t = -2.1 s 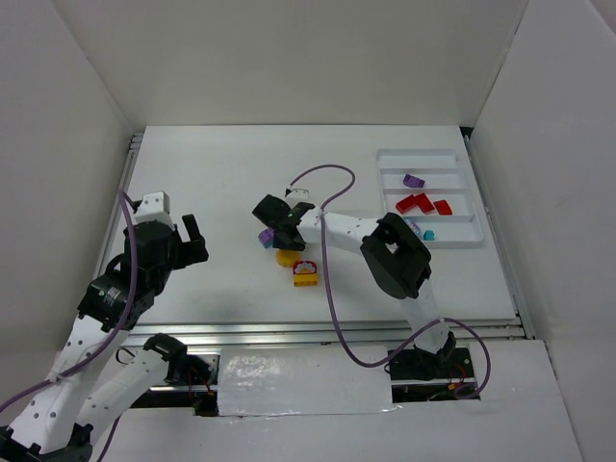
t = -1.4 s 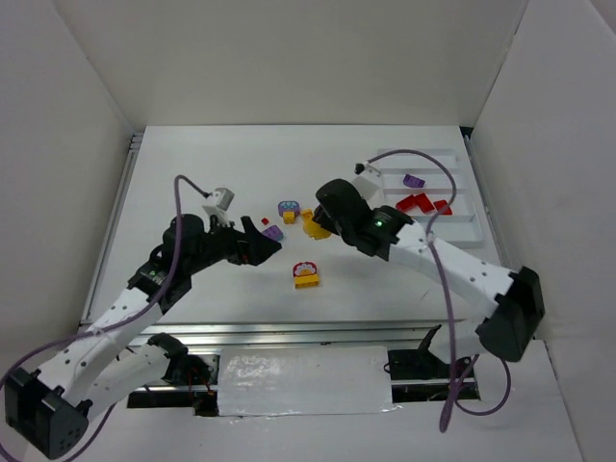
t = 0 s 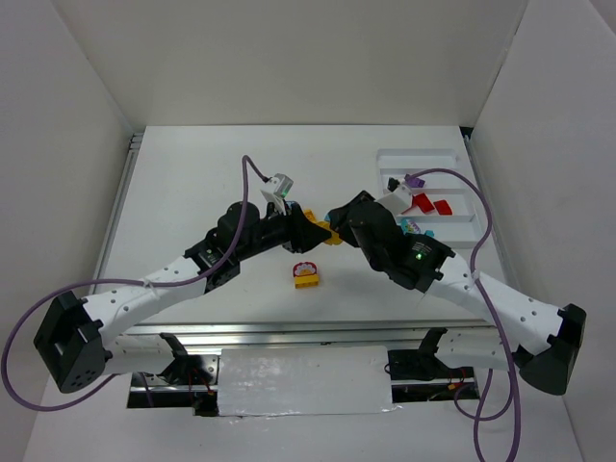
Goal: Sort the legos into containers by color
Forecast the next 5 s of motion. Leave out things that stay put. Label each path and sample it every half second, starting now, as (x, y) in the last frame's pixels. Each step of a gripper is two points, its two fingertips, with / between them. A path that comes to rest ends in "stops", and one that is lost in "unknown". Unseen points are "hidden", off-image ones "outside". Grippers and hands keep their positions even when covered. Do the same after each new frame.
rounded yellow patterned lego: (328, 232) (303, 226) (283, 221) (297, 237) (312, 253) (377, 177) (405, 152) (413, 153) (408, 158) stops
small teal brick: (330, 219) (317, 228) (303, 236) stops
robot's left gripper: (321, 229)/(330, 233) (313, 227)/(323, 232) (272, 216)/(284, 221) (307, 249)/(310, 260) (313, 253)/(316, 265) (231, 203)/(267, 205) (210, 237)/(246, 243) (209, 235)/(246, 242) (209, 235)/(245, 241) (170, 234)/(209, 228) (164, 234)/(204, 227)
robot's right gripper: (332, 211)/(342, 218) (341, 203)/(366, 222) (342, 227)/(370, 235) (325, 277)/(329, 254) (316, 267)/(316, 258) (372, 170)/(382, 176) (404, 137)/(412, 144) (413, 147)/(421, 155) (404, 138)/(424, 157) (278, 175)/(310, 175) (291, 224)/(310, 217)

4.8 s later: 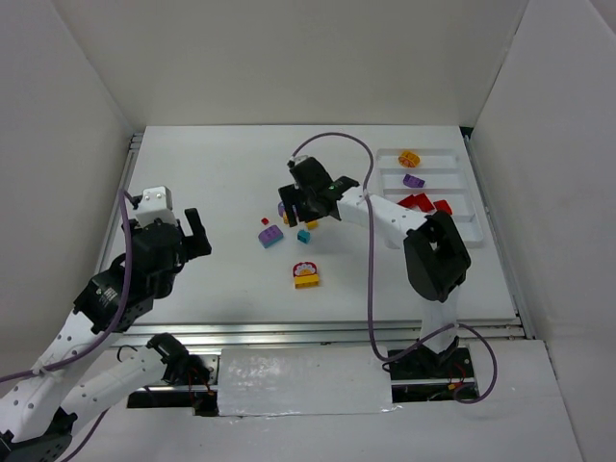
small teal brick: (303, 236) (303, 237) (303, 238) (344, 230) (419, 216) (433, 227) hidden (433, 227) stops
robot's left gripper: (164, 234)/(204, 227) (166, 234)/(206, 227) (169, 234)/(208, 228) (169, 234)/(209, 228) (170, 233)/(210, 227) (172, 233)/(211, 228) (171, 233)/(211, 227) (171, 233)/(211, 227) (172, 233)/(211, 228) (175, 233)/(214, 228) (230, 244)/(262, 244)
robot's right gripper: (291, 220)/(314, 213) (292, 233)/(309, 227) (298, 239)/(306, 237) (375, 199)/(382, 202) (437, 212)/(442, 219) (436, 206)/(450, 224) (332, 205)/(363, 212) (292, 261)/(325, 261) (292, 276)/(323, 274) (295, 282)/(318, 278) (296, 286)/(318, 274)

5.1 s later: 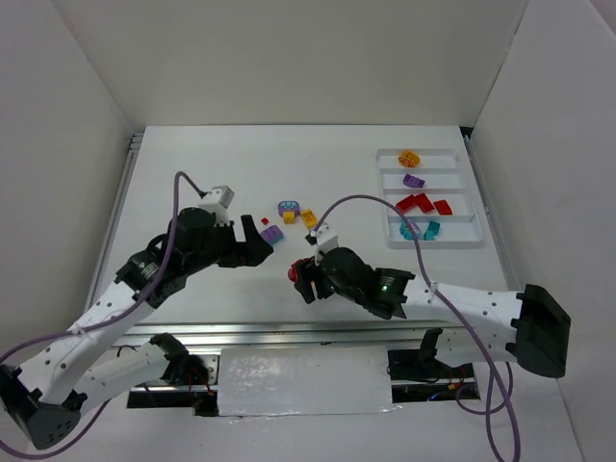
rounded red patterned lego: (297, 271) (300, 270) (302, 226) (318, 184) (386, 189) (407, 186) (404, 188) (397, 196) stops
long yellow brick: hidden hidden hidden hidden (400, 247) (403, 252) (405, 250) (407, 243) (414, 209) (430, 161) (436, 146)
robot's left gripper: (243, 248)/(273, 248) (288, 268)/(307, 266) (297, 265)/(306, 264) (310, 183)/(321, 181) (390, 181)/(401, 184) (396, 186)/(406, 191) (392, 185)/(413, 197) (371, 180)/(397, 190) (252, 164)/(287, 160) (190, 235)/(229, 236) (191, 236)/(229, 237)
robot's right gripper: (296, 283)/(317, 270) (297, 285)/(315, 268) (296, 282)/(315, 266) (326, 265)/(350, 260) (395, 237)/(414, 246) (402, 245)/(421, 254) (398, 247)/(419, 255) (398, 241)/(420, 250) (376, 199)/(397, 212) (416, 130)/(432, 145) (433, 148)/(449, 162)

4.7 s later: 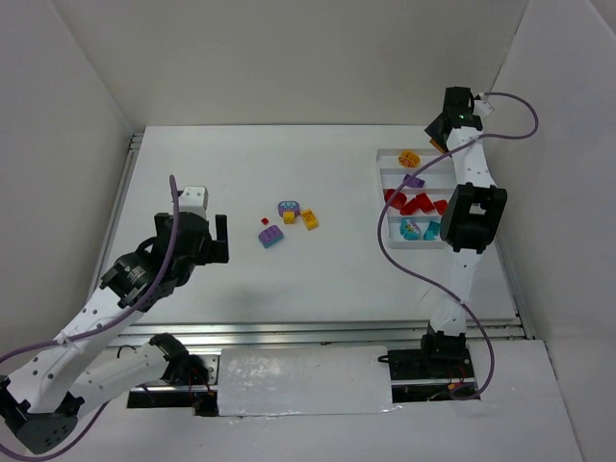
long yellow brick: (437, 145) (436, 147) (435, 148) (431, 153) (429, 158) (428, 159) (428, 159) (428, 159) hidden hidden hidden
rectangular yellow brick: (309, 219) (309, 219) (309, 219) (309, 219) (309, 219) (309, 219) (309, 219) (313, 219) (370, 168) (395, 149) (392, 155)
robot's right gripper: (435, 135)/(450, 151) (430, 154)/(446, 167) (435, 140)/(452, 154) (429, 137)/(451, 154) (314, 154)/(344, 156) (310, 214)/(329, 210) (301, 219)/(320, 214) (306, 221)/(316, 219) (353, 160)/(364, 161) (392, 151)/(402, 155) (384, 150)/(402, 156)

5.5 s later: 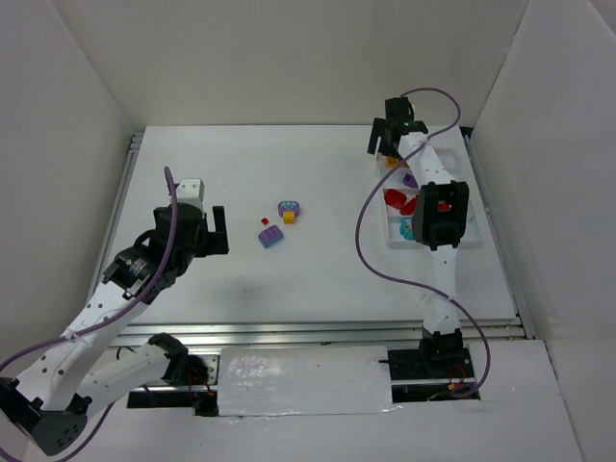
rounded purple patterned lego: (289, 208) (289, 208) (289, 208) hidden hidden (298, 217) (296, 243) (296, 234) (254, 226) (216, 218) (218, 219)
small square yellow brick: (289, 218) (289, 218) (289, 218) (288, 217) (288, 217) hidden hidden (311, 240) (360, 195) (407, 152) (425, 153)
robot's left gripper: (187, 233)/(224, 232) (183, 233)/(221, 231) (183, 233)/(221, 231) (185, 233)/(222, 231) (185, 233)/(223, 232) (235, 211)/(264, 208) (292, 236)/(313, 231) (297, 234)/(306, 232) (232, 184)/(245, 182) (206, 221)/(221, 220) (209, 221)/(224, 220)
robot's right gripper: (375, 152)/(401, 157) (291, 191)/(317, 189) (284, 210)/(306, 209) (280, 216)/(298, 215) (287, 217)/(298, 216) (302, 225)/(313, 219) (297, 253)/(306, 243) (298, 248)/(307, 238) (312, 232)/(322, 227) (412, 150)/(421, 156) (433, 144)/(441, 151)

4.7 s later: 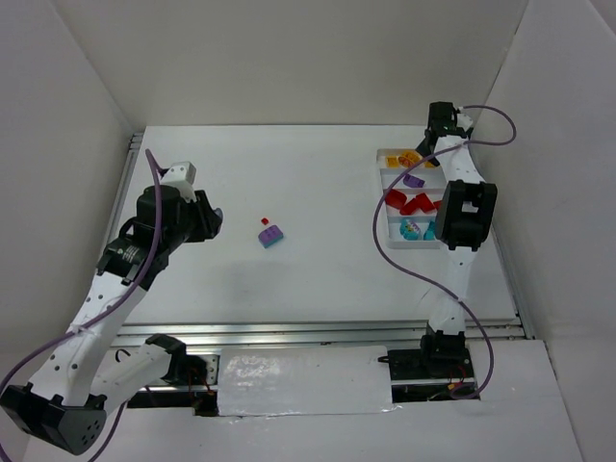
rounded purple patterned lego: (216, 218) (219, 219) (220, 219) (250, 227) (269, 253) (270, 260) (291, 246) (351, 204) (408, 176) (435, 173) (433, 176)
small square yellow brick: (418, 154) (428, 152) (440, 161) (440, 162) (440, 162) (440, 162) (440, 162) (440, 162) (440, 162) hidden hidden
robot's left gripper: (206, 220)/(221, 219) (210, 221)/(225, 221) (211, 222)/(225, 221) (246, 225)/(257, 229) (273, 248)/(273, 258) (273, 256)/(271, 267) (273, 255)/(271, 270) (236, 220)/(261, 227) (210, 221)/(241, 221) stops
robot's right gripper: (425, 154)/(434, 161) (437, 150)/(445, 157) (434, 144)/(455, 163) (302, 170)/(328, 172) (295, 247)/(297, 233) (279, 265)/(278, 250) (274, 261)/(273, 252) (321, 206)/(330, 207) (428, 160)/(437, 167) (440, 163)/(448, 170) (430, 158)/(450, 173)

